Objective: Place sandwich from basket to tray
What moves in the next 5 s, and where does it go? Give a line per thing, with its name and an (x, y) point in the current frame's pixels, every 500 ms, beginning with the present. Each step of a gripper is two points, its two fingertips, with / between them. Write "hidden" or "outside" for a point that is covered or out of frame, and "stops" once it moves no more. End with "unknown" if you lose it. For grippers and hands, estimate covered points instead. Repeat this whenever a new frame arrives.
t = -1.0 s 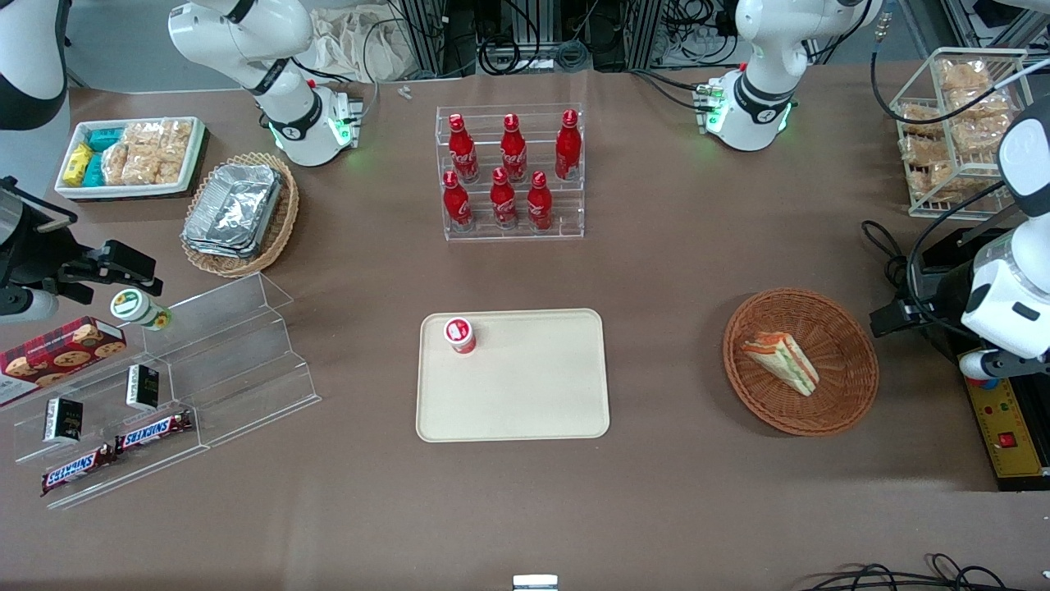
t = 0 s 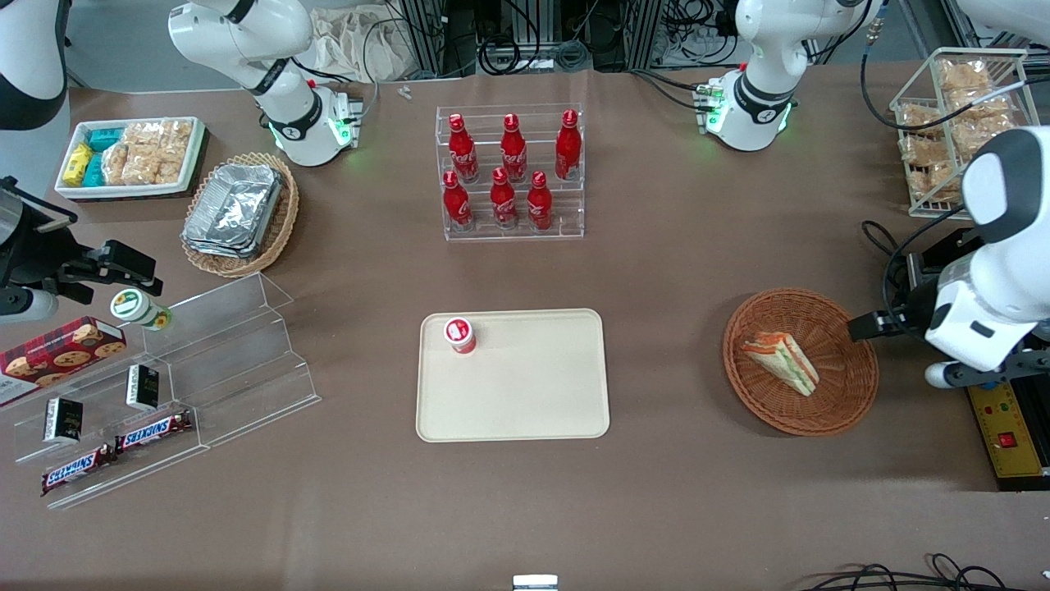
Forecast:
wrapped triangular sandwich: (783, 361) (783, 361) (783, 361) (783, 361) (783, 361) (784, 359) (801, 342) (811, 320) (776, 320) (717, 333) (659, 346)
right gripper: (915, 312)/(911, 338) (875, 326)/(864, 352) (834, 340)/(818, 365) (811, 348)/(794, 371) (802, 352)/(787, 372) (796, 353)/(783, 371) (814, 337)/(802, 354) (826, 315)/(814, 332) (786, 316)/(781, 330) (720, 333)/(725, 341) (653, 350)/(669, 352)

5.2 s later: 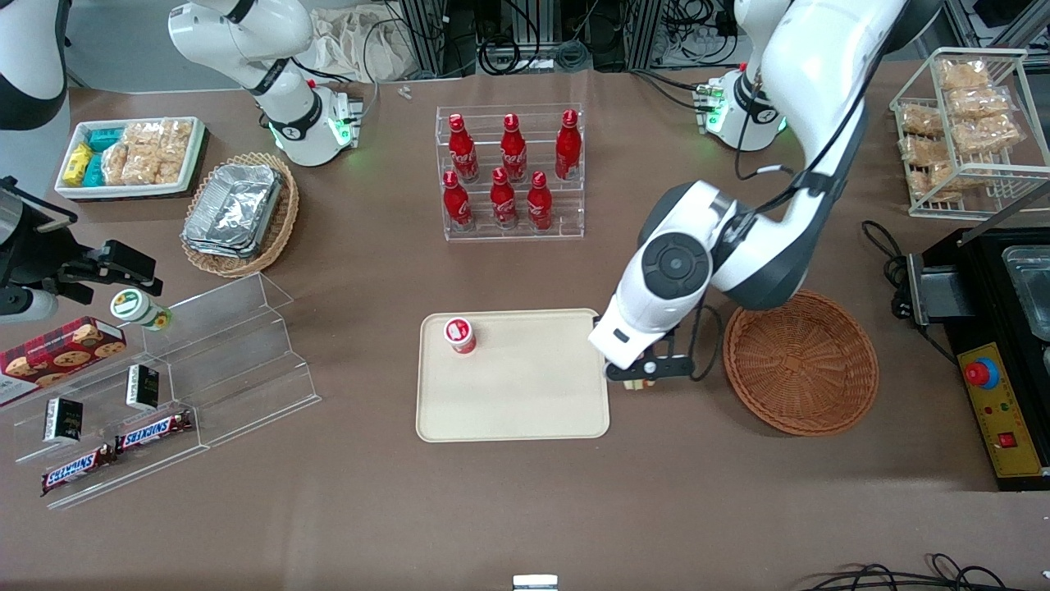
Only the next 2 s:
wrapped triangular sandwich: (637, 351) hidden hidden hidden (576, 363)
right gripper: (628, 356)/(648, 356) (604, 359)/(625, 359) (580, 363)/(601, 363) (582, 362)/(607, 362) (623, 357)/(654, 357)

